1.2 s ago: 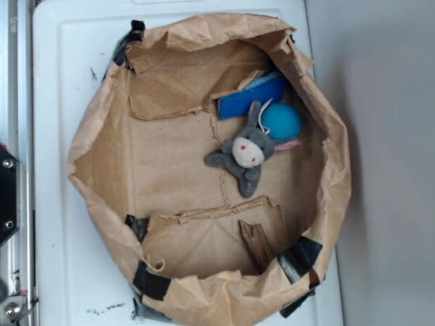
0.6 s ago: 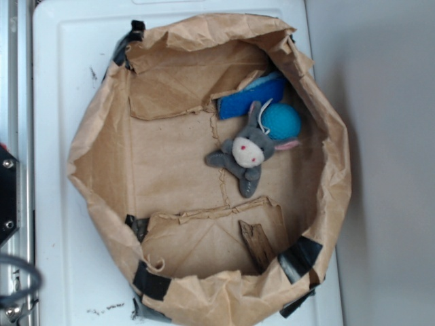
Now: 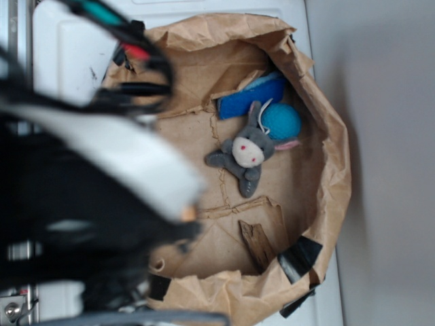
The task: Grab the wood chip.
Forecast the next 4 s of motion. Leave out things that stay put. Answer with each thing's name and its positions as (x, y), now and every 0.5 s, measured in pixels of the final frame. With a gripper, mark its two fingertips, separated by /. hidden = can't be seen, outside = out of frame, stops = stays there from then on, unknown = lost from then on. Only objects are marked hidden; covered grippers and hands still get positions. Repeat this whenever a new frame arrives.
brown wood chip: (258, 247) (258, 247) (258, 247) hidden hidden hidden hidden hidden (245, 183)
black robot gripper: (139, 160)/(126, 214) (228, 117)/(207, 170) (233, 119)/(214, 166) (249, 154)/(224, 189) (279, 200)/(241, 221) (278, 221)/(241, 239) (277, 241)/(241, 258) (260, 194)/(236, 205) (250, 166)/(232, 174)

